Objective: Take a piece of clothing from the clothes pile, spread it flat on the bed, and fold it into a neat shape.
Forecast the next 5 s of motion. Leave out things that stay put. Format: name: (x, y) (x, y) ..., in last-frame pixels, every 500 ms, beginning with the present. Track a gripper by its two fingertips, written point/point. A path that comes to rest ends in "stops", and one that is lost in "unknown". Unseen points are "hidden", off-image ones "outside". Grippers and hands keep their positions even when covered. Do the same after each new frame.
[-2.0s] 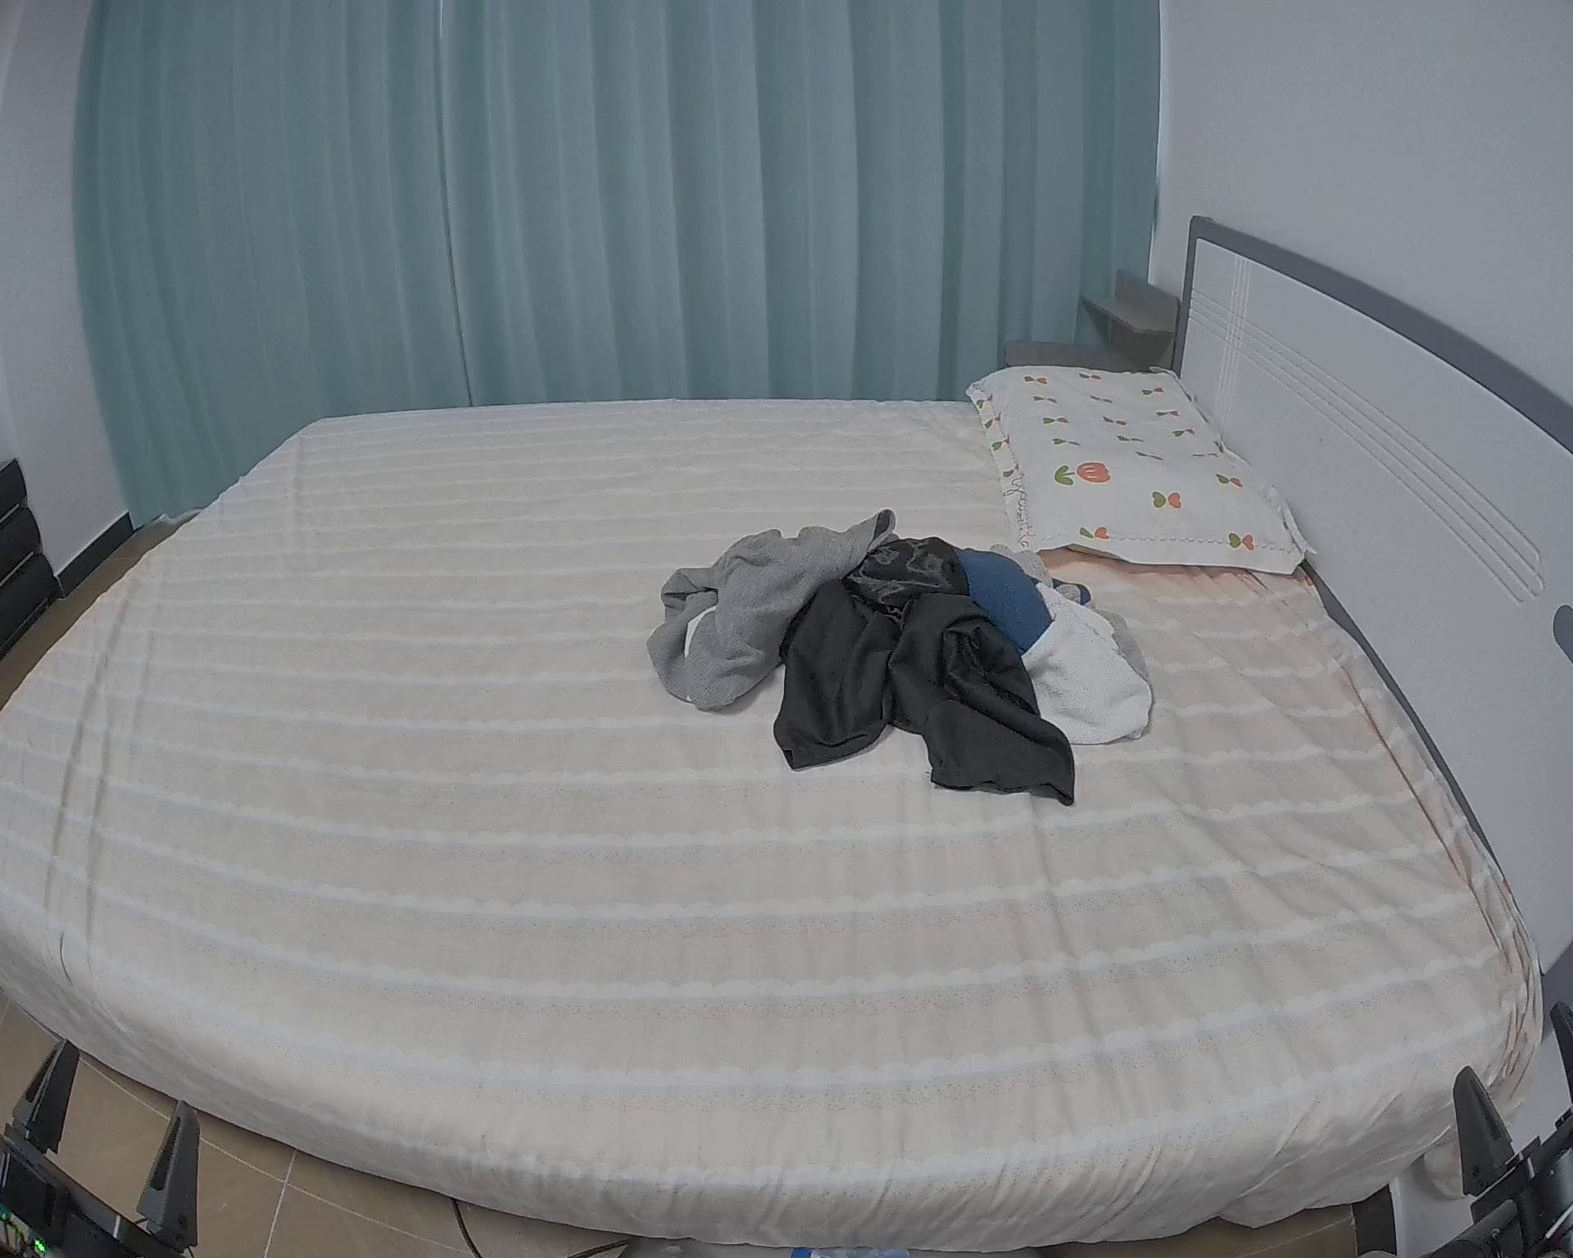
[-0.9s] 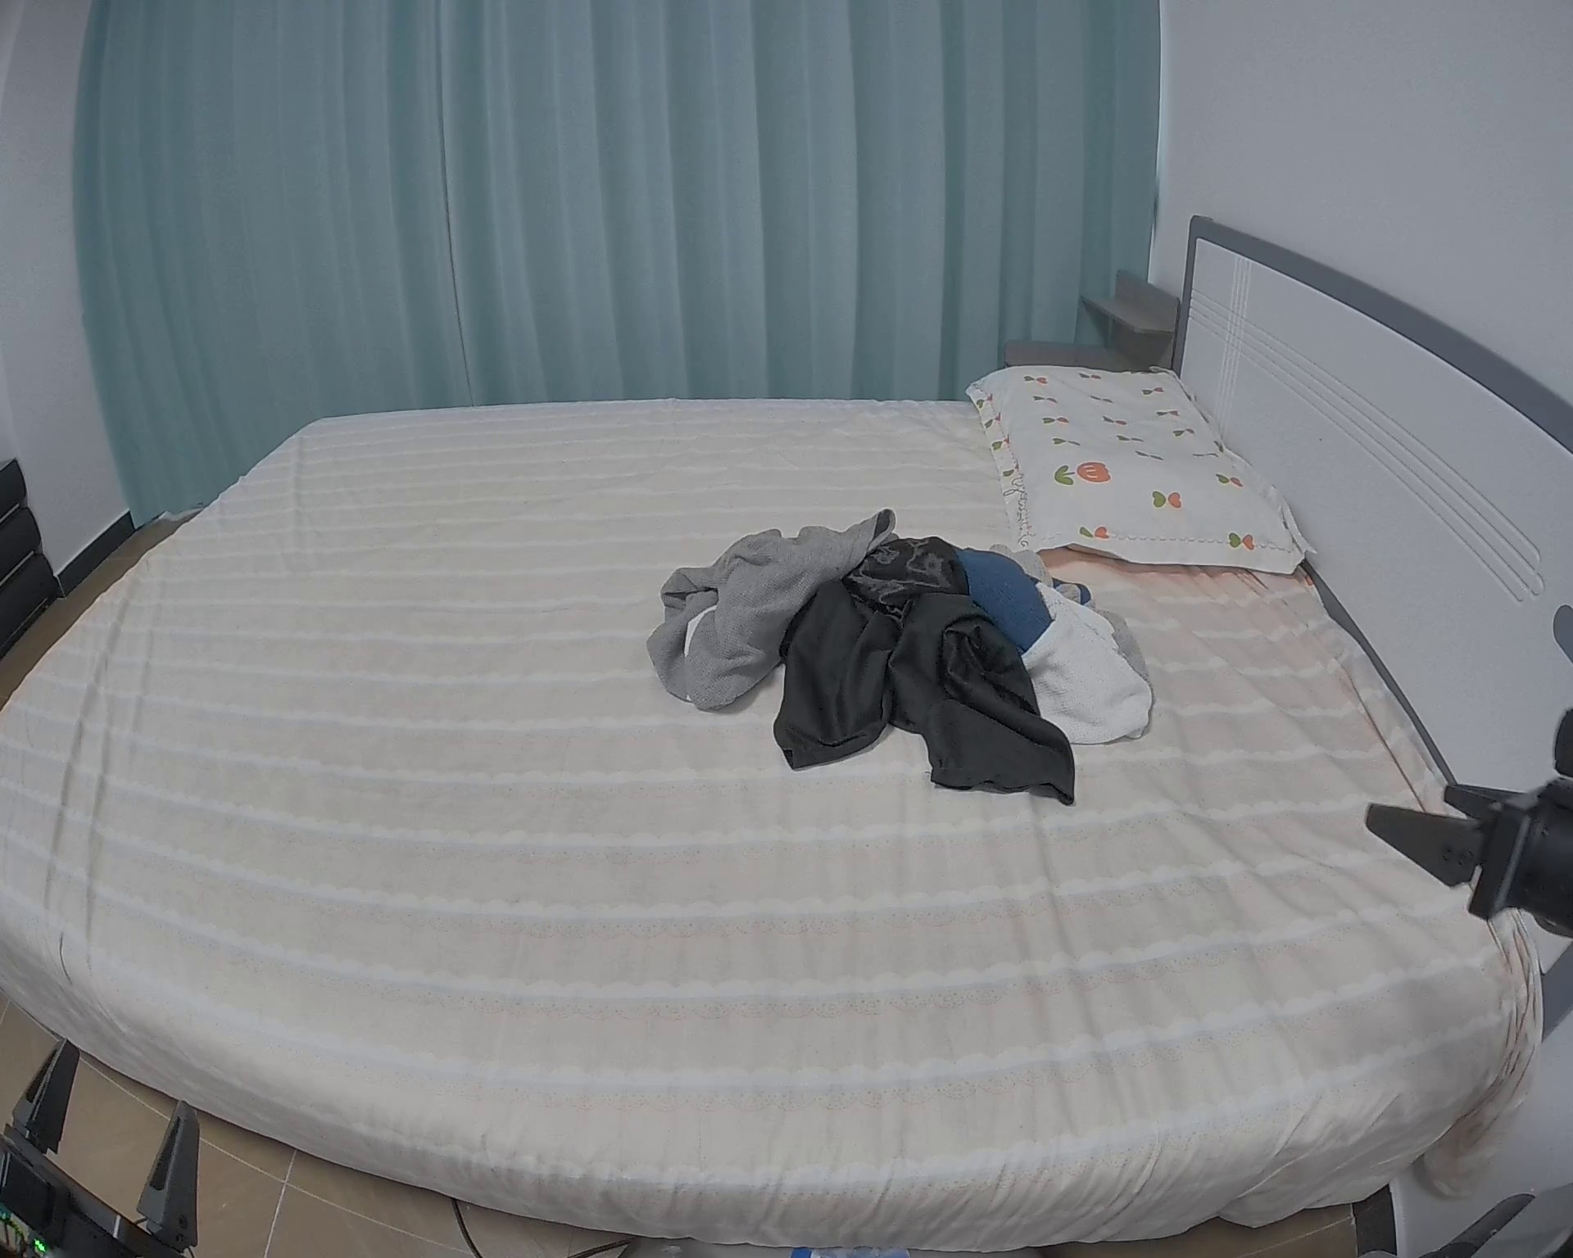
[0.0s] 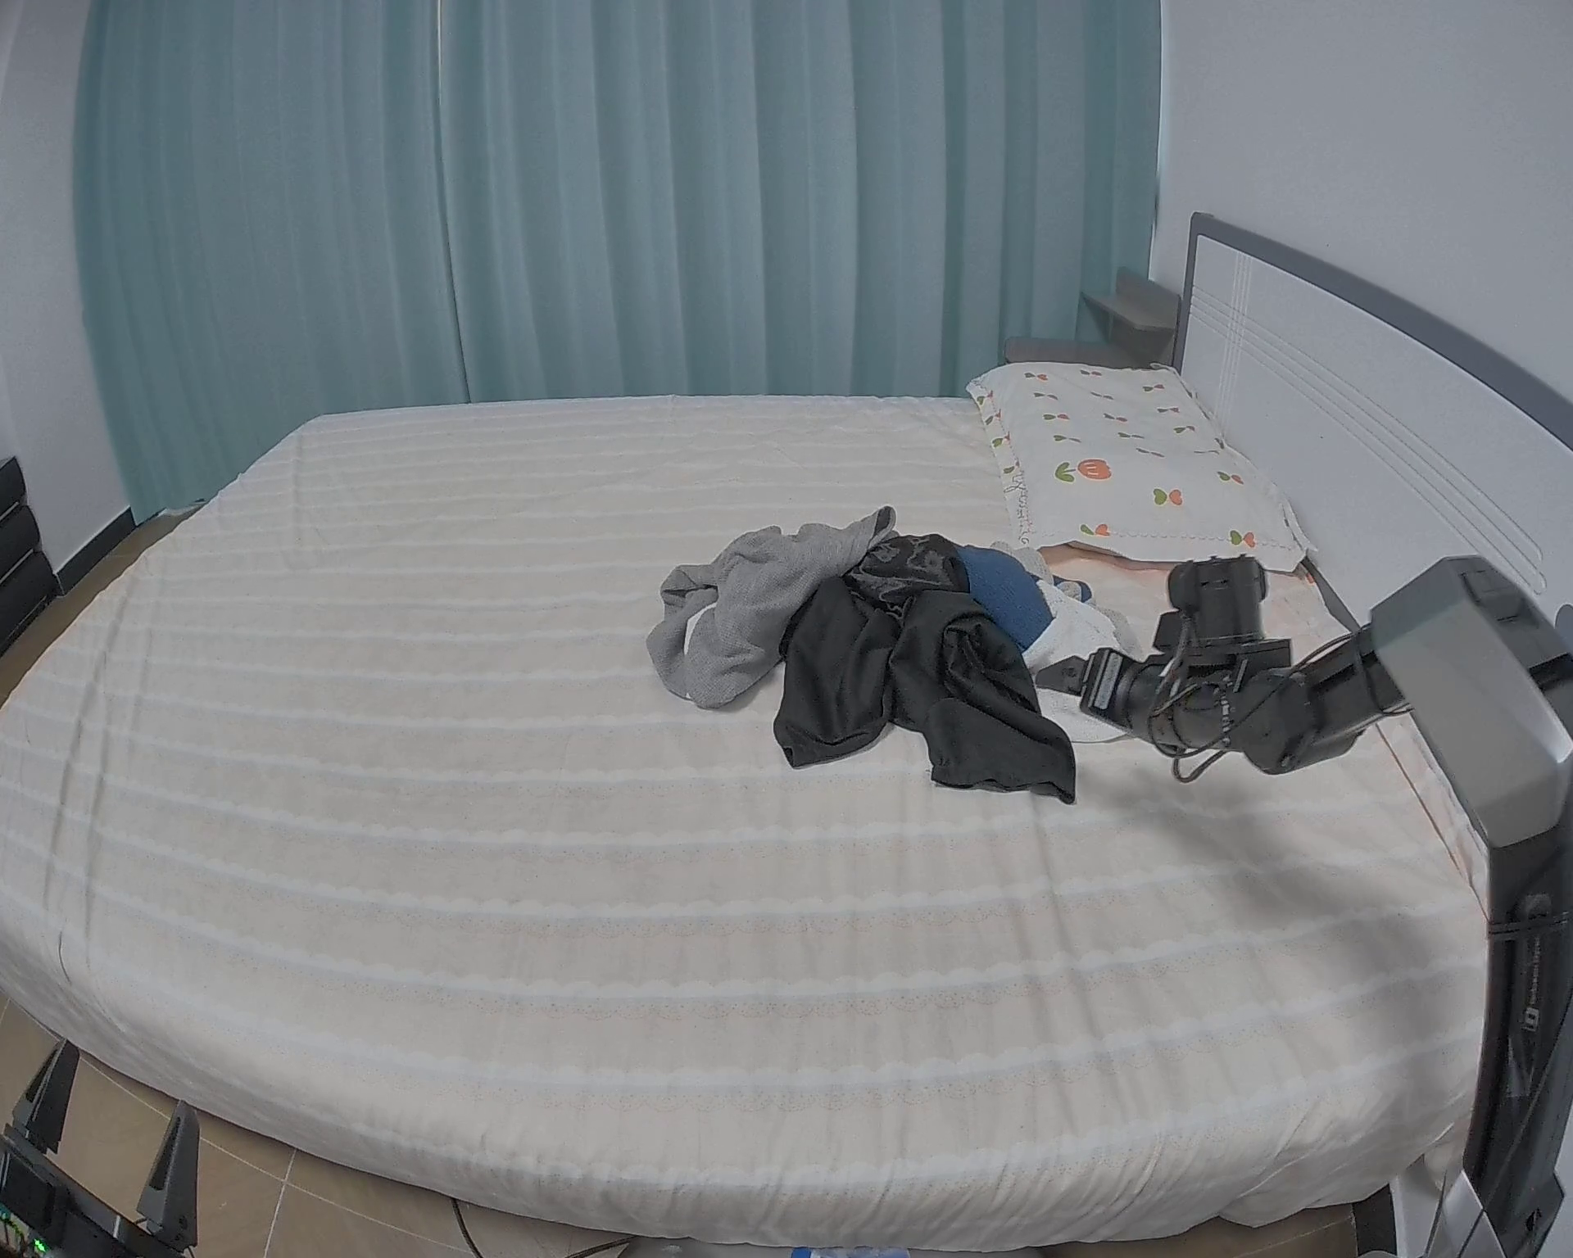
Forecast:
black T-shirt: (919, 681) (914, 679) (908, 678) (913, 683) (929, 688) (976, 688) (1023, 688) (1040, 677) stops
robot's left gripper: (75, 1047)/(186, 1107) (76, 1047)/(186, 1107) (76, 1047)/(186, 1107) (75, 1047)/(186, 1107) (75, 1047)/(186, 1107) (34, 1003)/(142, 1076) (109, 883)/(215, 968) (397, 891)/(518, 956) (621, 906)/(743, 944) (719, 856)/(832, 873) (752, 822)/(858, 833)
robot's right gripper: (1032, 678)/(1114, 718) (997, 735)/(1076, 771) (1029, 745)/(1034, 748) (1033, 768)/(1038, 772) (1079, 723)/(1083, 729) (1168, 531)/(1171, 538) (1202, 445)/(1204, 454) (1198, 397)/(1200, 406) (1183, 362)/(1185, 372) (1181, 345)/(1182, 355) (1197, 327)/(1197, 338)

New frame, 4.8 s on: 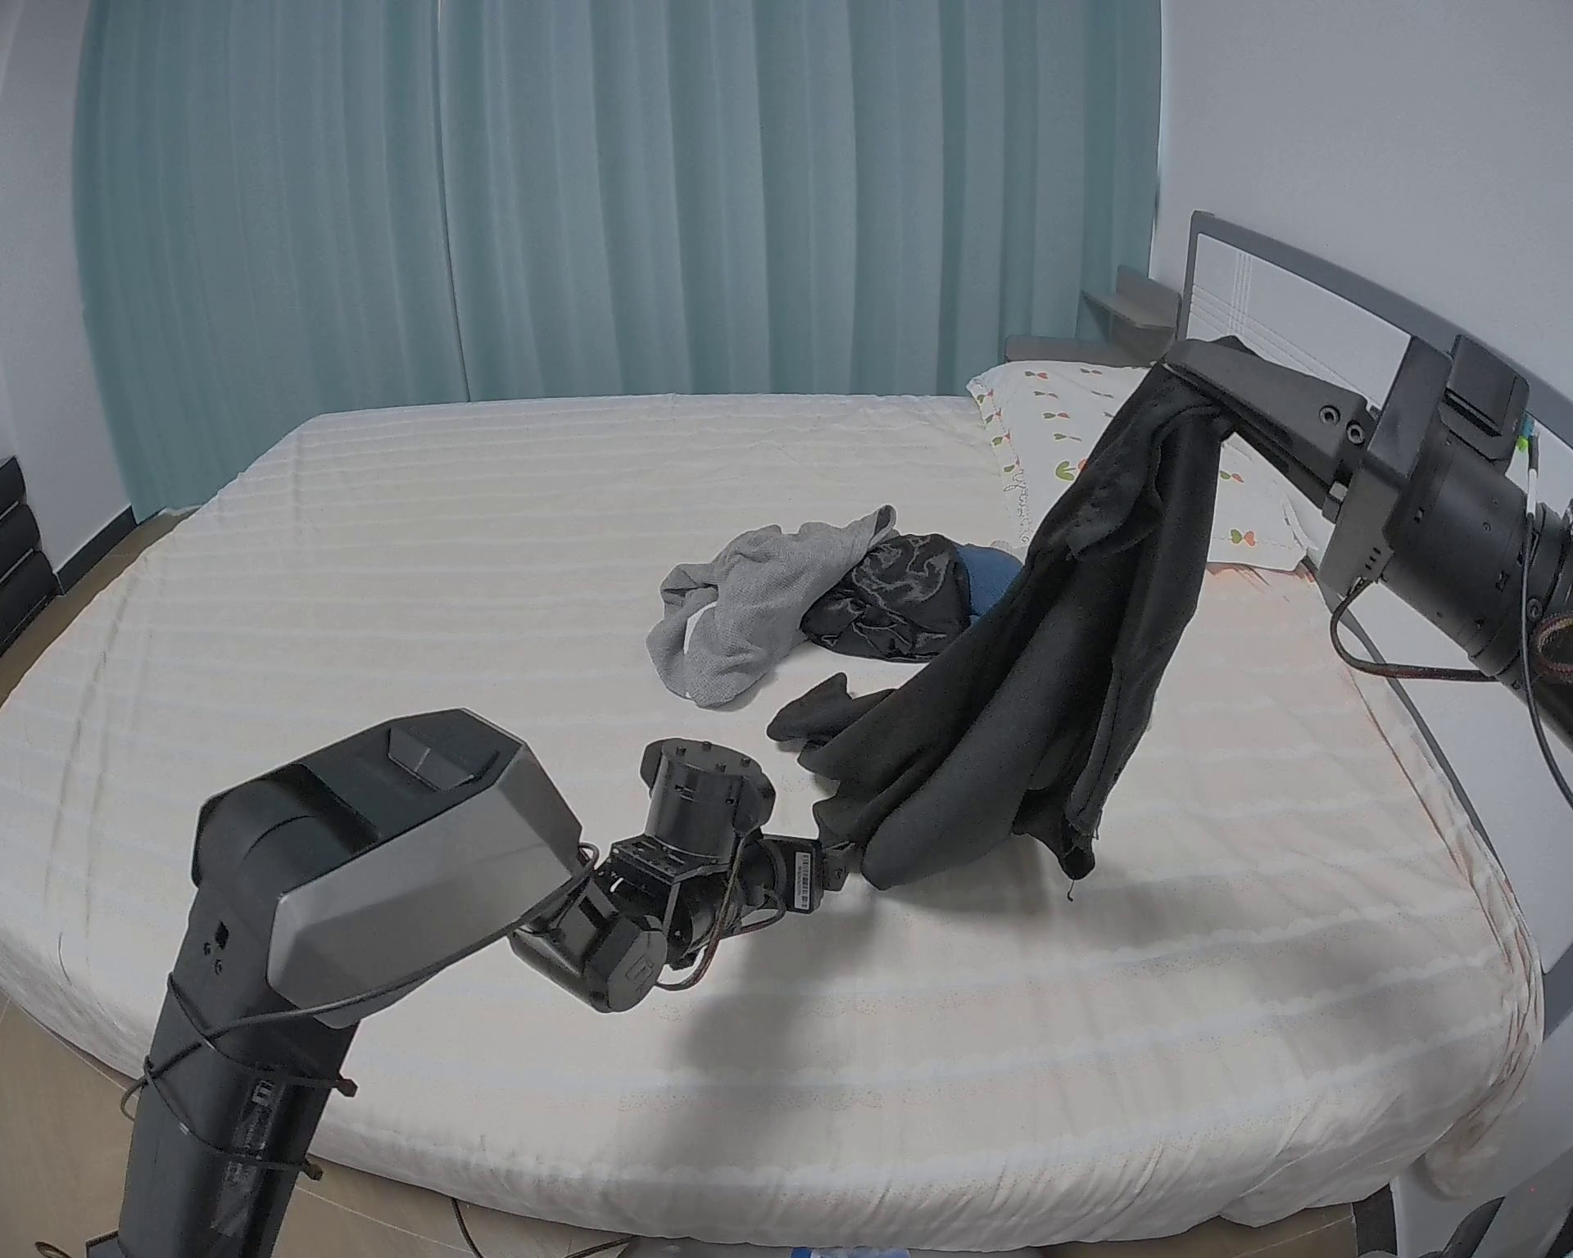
black T-shirt: (1042, 666) (1050, 674) (1020, 684) (981, 695) (941, 705) (903, 767) (873, 813) (873, 802) (879, 796) (909, 807) (933, 811)
robot's left gripper: (738, 832)/(847, 844) (799, 835)/(824, 835) (768, 840)/(774, 839) (656, 671)/(663, 668) (602, 596)/(608, 592) (639, 735)/(644, 730) (639, 806)/(644, 801) (636, 806)/(641, 801) (628, 806)/(633, 801) (614, 800)/(619, 795) (609, 793)/(614, 788)
robot's right gripper: (1194, 327)/(1195, 338) (1199, 342)/(1200, 352) (1183, 399)/(1186, 407) (1162, 333)/(1165, 341) (1126, 401)/(1130, 408) (1028, 658)/(1033, 664) (1029, 704)/(1033, 710) (1034, 708)/(1038, 714) (1051, 683)/(1055, 690) (1057, 649)/(1061, 655) (1060, 627)/(1063, 633)

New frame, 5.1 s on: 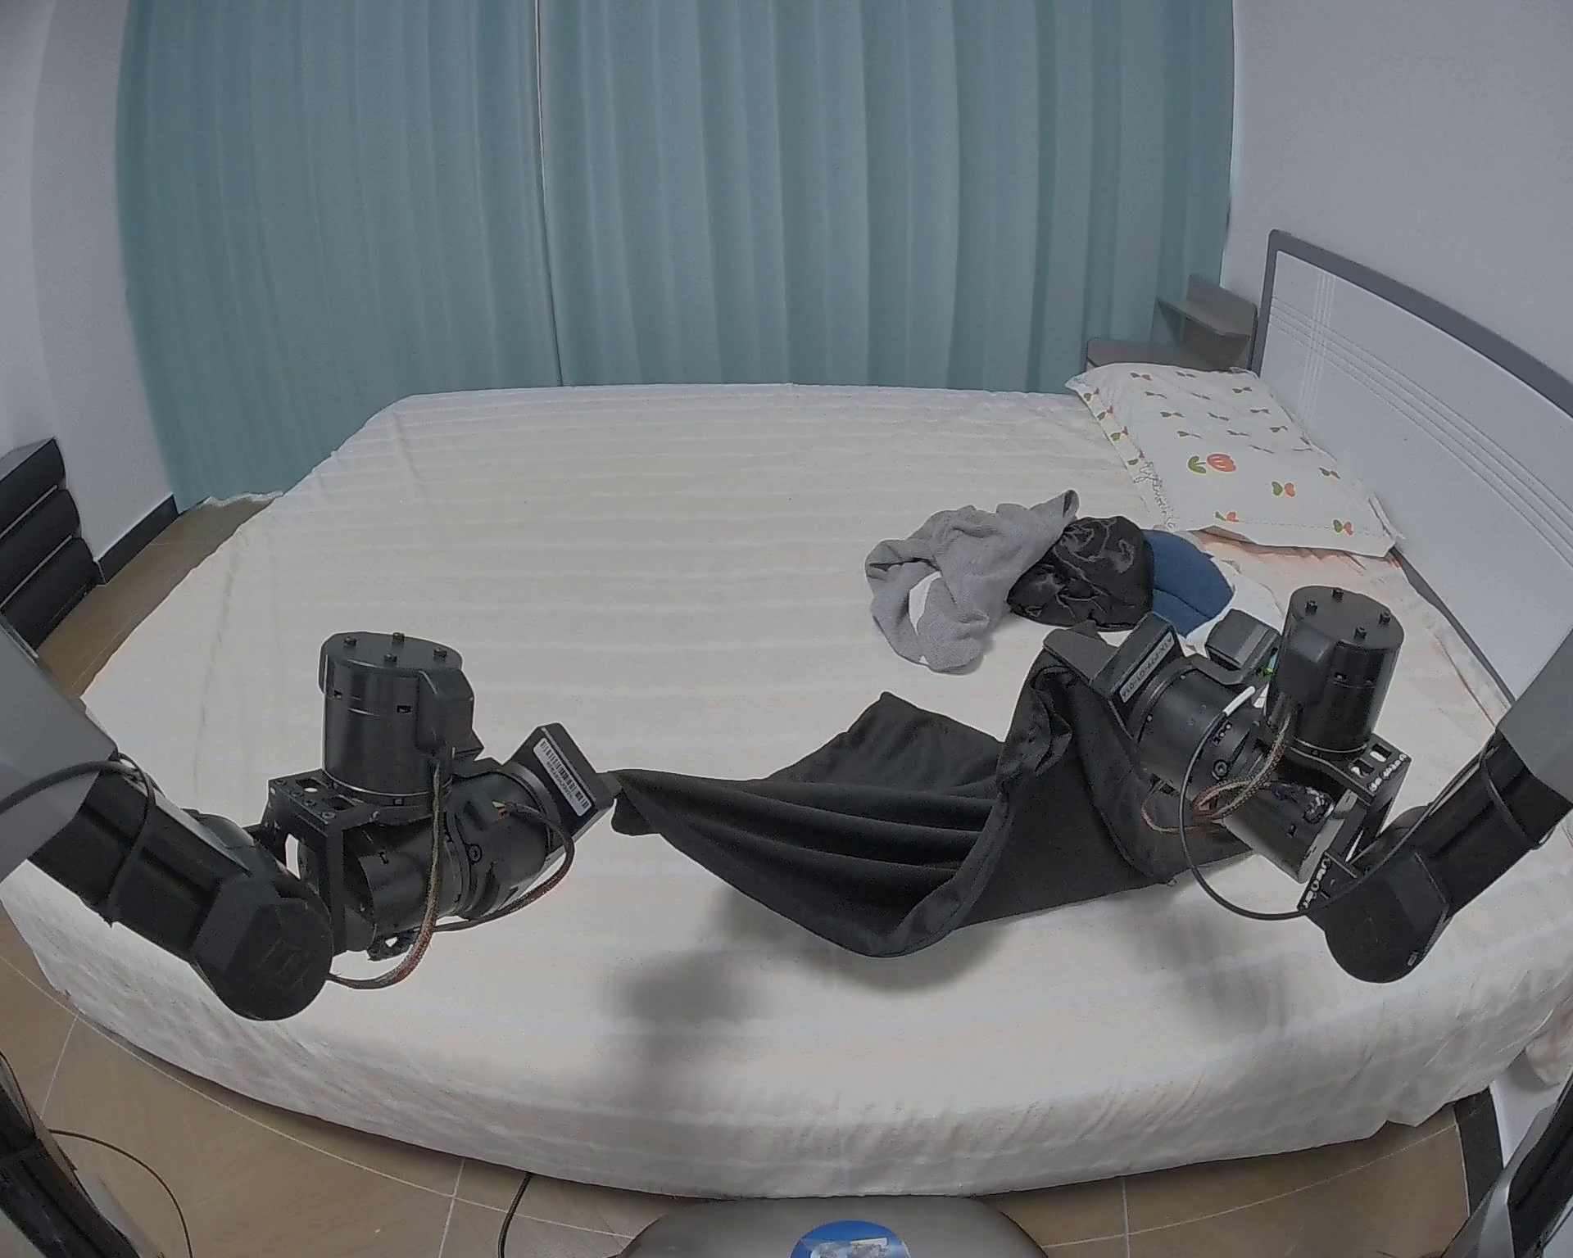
black T-shirt: (936, 811) (949, 806) (954, 811) (939, 831) (934, 821) (942, 769) (953, 737) (940, 816) (927, 896) (919, 935) (913, 965)
robot's left gripper: (608, 792)/(613, 787) (603, 790)/(608, 785) (582, 795)/(588, 790) (559, 819)/(564, 814) (529, 825)/(534, 820) (449, 674)/(454, 667) (507, 480)/(512, 471) (578, 515)/(584, 509) (623, 601)/(628, 596) (642, 637)/(647, 632) (615, 726)/(668, 674)
robot's right gripper: (1059, 627)/(1063, 633) (1064, 619)/(1067, 626) (1060, 611)/(1064, 618) (1097, 638)/(1100, 645) (1208, 629)/(1211, 636) (1442, 330)/(1441, 341) (1335, 183)/(1337, 192) (1189, 308)/(1193, 315) (1136, 374)/(1141, 380) (1098, 522)/(1103, 526) (1071, 613)/(1090, 630)

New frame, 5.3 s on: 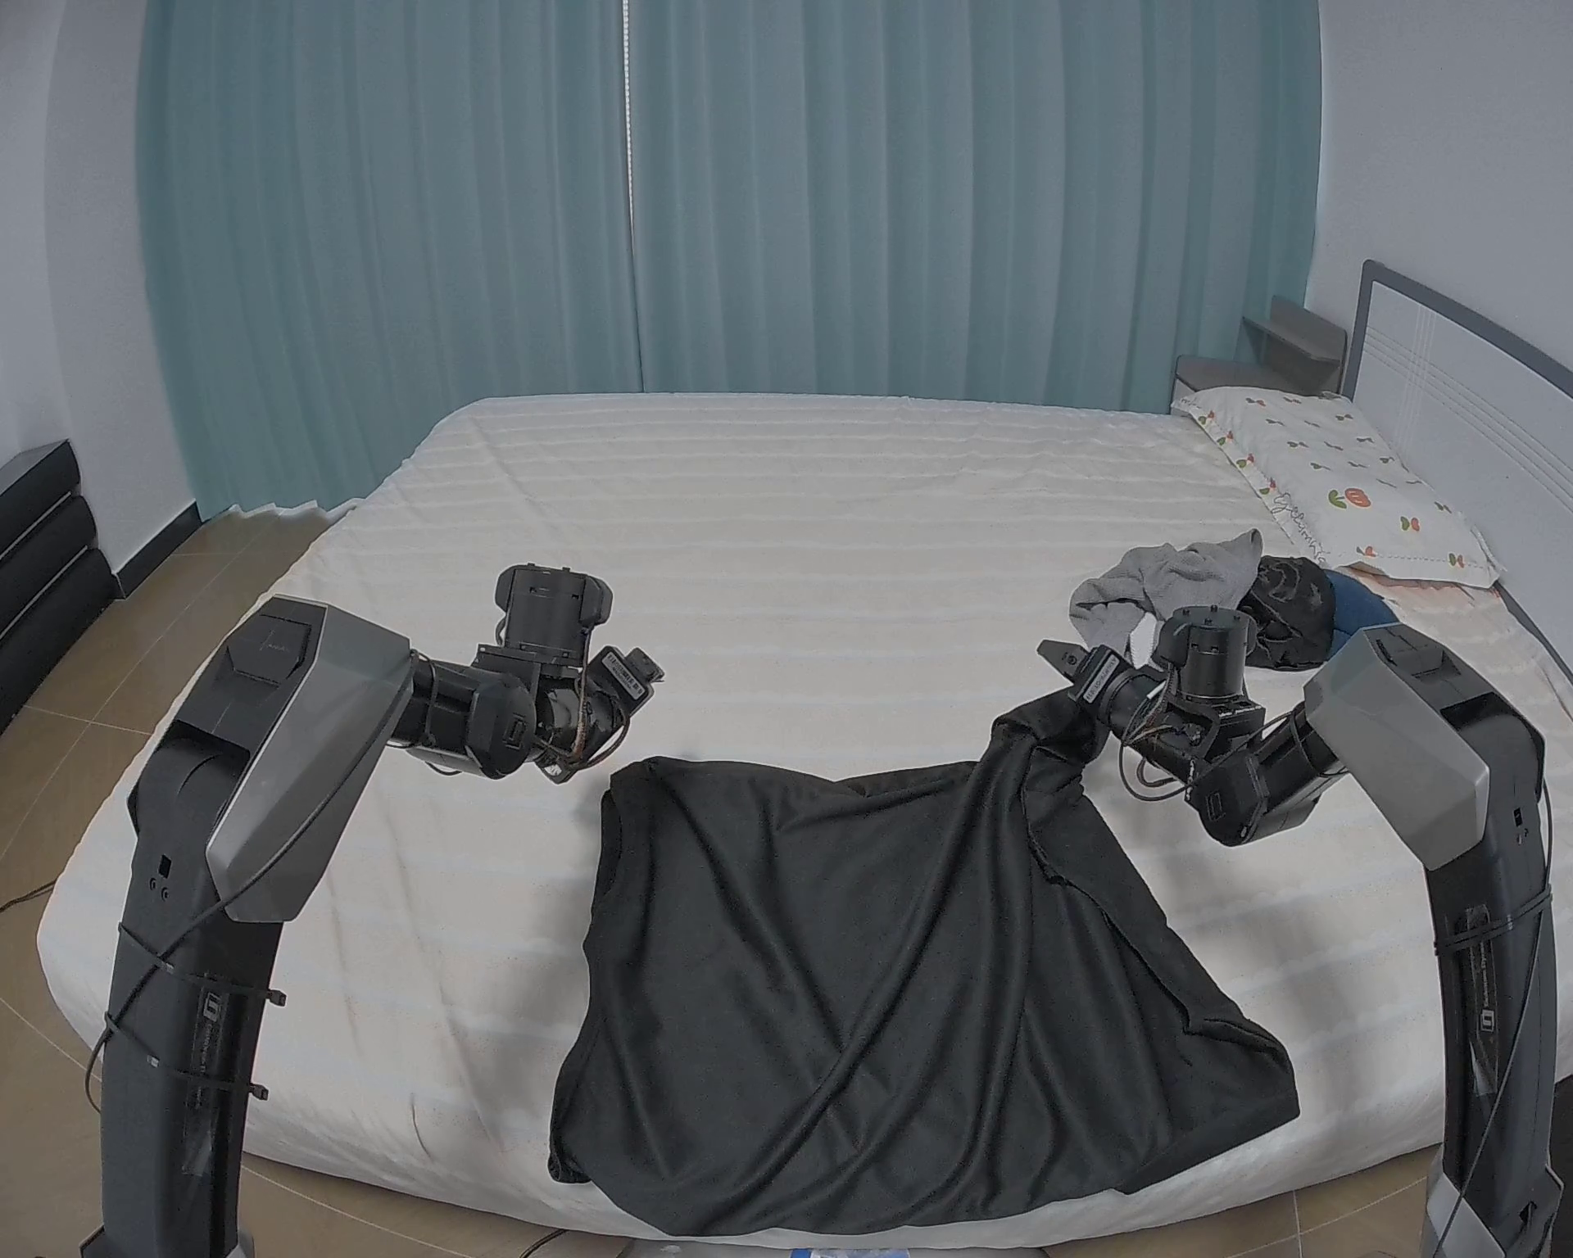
robot's left gripper: (581, 754)/(653, 683) (553, 820)/(620, 740) (555, 831)/(606, 736) (545, 852)/(595, 756) (539, 853)/(588, 757) (538, 852)/(586, 757) (539, 847)/(587, 752) (560, 819)/(617, 734) (594, 807)/(658, 734) (630, 787)/(637, 781) (588, 740)/(592, 736)
robot's right gripper: (1063, 638)/(1125, 690) (1130, 618)/(1185, 678) (1084, 714)/(1157, 758) (1039, 800)/(1130, 811) (1034, 834)/(1126, 833) (1082, 824)/(1089, 824) (1140, 785)/(1147, 786) (1093, 775)/(1177, 801) (1108, 740)/(1187, 780) (1117, 730)/(1194, 774) (1107, 726)/(1188, 769)

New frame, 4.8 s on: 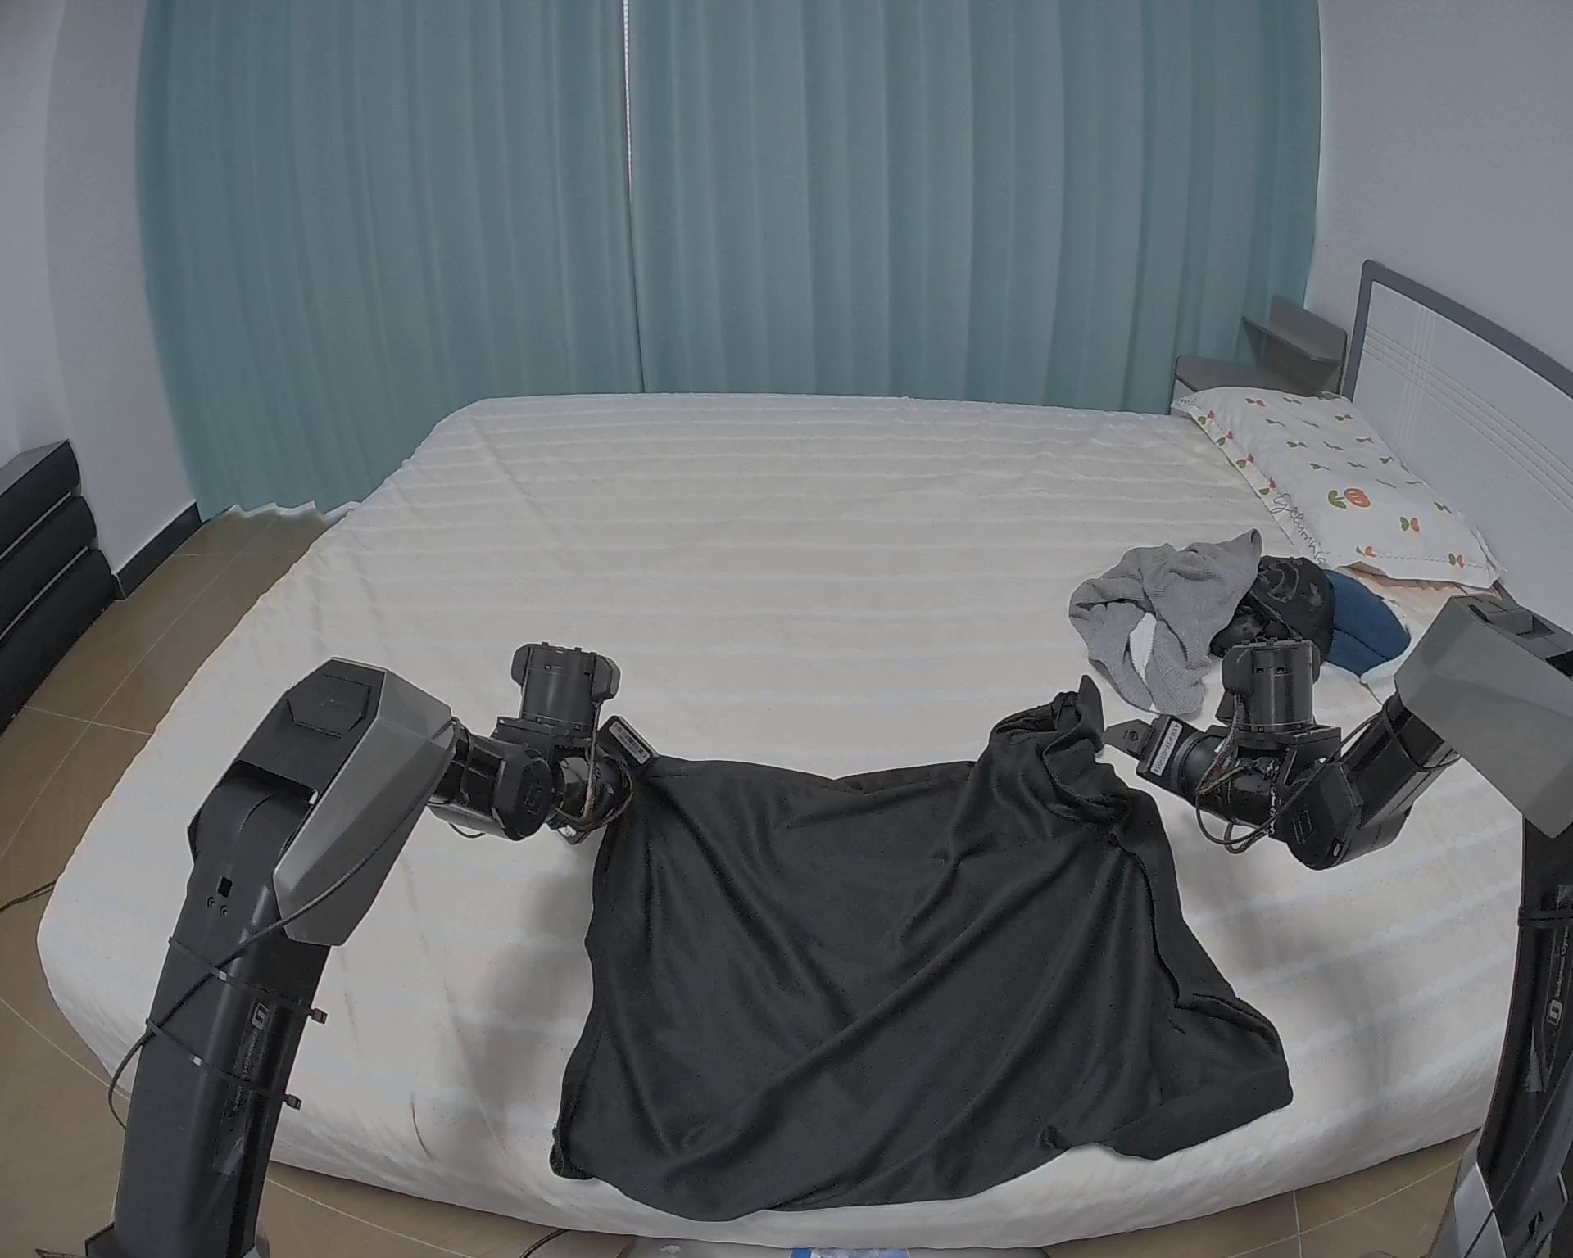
black T-shirt: (907, 971) (891, 954) (875, 936) stops
robot's left gripper: (614, 771)/(618, 767) (547, 692)/(550, 687) (539, 692)/(542, 687) (552, 713)/(555, 708) (532, 756)/(581, 679) (523, 755)/(569, 675) (518, 760)/(564, 679) stops
robot's right gripper: (1114, 726)/(1192, 769) (1074, 737)/(1161, 769) (1029, 763)/(1125, 772) (1019, 787)/(1114, 794) (1090, 762)/(1178, 777) (1138, 715)/(1219, 747) (1058, 745)/(1146, 766) (1130, 770)/(1214, 793) (1202, 744)/(1272, 786) (1136, 789)/(1211, 824) (1163, 854)/(1186, 859)

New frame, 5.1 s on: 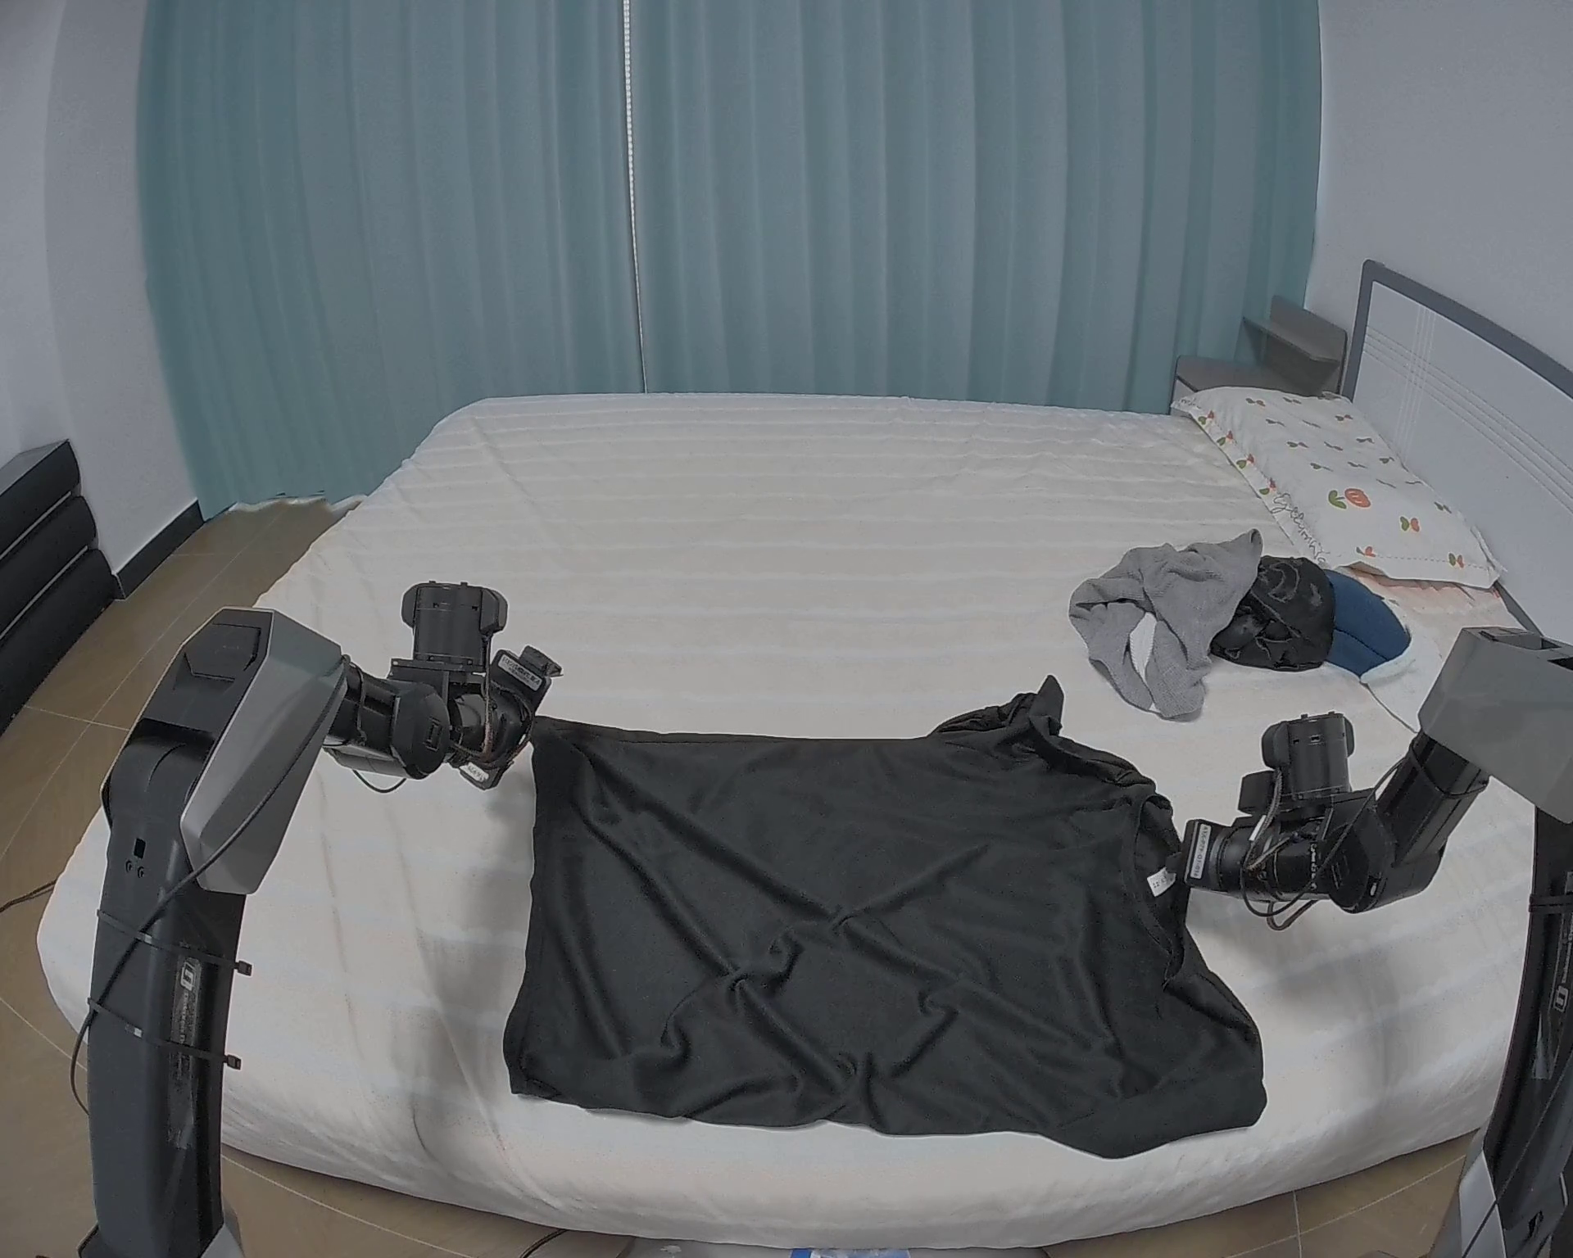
black T-shirt: (875, 929) (885, 926) (885, 926) (880, 862) (878, 826) (877, 810) (876, 809) (875, 809) (868, 794) (862, 784) (861, 784)
robot's left gripper: (509, 760)/(556, 675) (507, 759)/(554, 674) (509, 790)/(556, 695) (516, 907)/(574, 811) (522, 958)/(592, 871) (544, 938)/(573, 908) (533, 916)/(538, 911) (513, 893)/(517, 888) (496, 865)/(500, 860) stops
robot's right gripper: (1187, 851)/(1193, 852) (1200, 834)/(1228, 844) (1192, 802)/(1256, 850) (1214, 820)/(1270, 882) (1215, 841)/(1267, 908) (1202, 875)/(1260, 934) (1166, 876)/(1224, 934) (1192, 875)/(1195, 879) (1179, 779)/(1183, 783) (1135, 732)/(1138, 736) (1107, 720)/(1162, 776)

